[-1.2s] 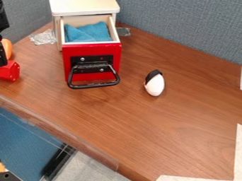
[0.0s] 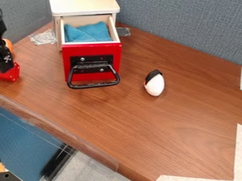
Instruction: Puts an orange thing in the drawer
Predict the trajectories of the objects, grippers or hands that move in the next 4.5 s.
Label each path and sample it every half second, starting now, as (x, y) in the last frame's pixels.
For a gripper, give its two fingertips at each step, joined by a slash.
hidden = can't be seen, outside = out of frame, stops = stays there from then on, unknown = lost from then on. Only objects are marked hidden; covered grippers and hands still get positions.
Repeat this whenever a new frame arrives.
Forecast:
red hexagonal block: (8, 71) (8, 71) (9, 71) (8, 71) (12, 64) (26, 49) (51, 35) (74, 16) (81, 18) (82, 31)
black robot gripper: (0, 62)/(3, 73) (0, 65)/(6, 75) (0, 67)/(8, 78) (0, 69)/(8, 79) (2, 65)/(13, 74) (12, 50)/(28, 59) (37, 35)/(53, 45) (59, 16)/(74, 26) (67, 17)/(82, 28) (70, 18)/(87, 30)

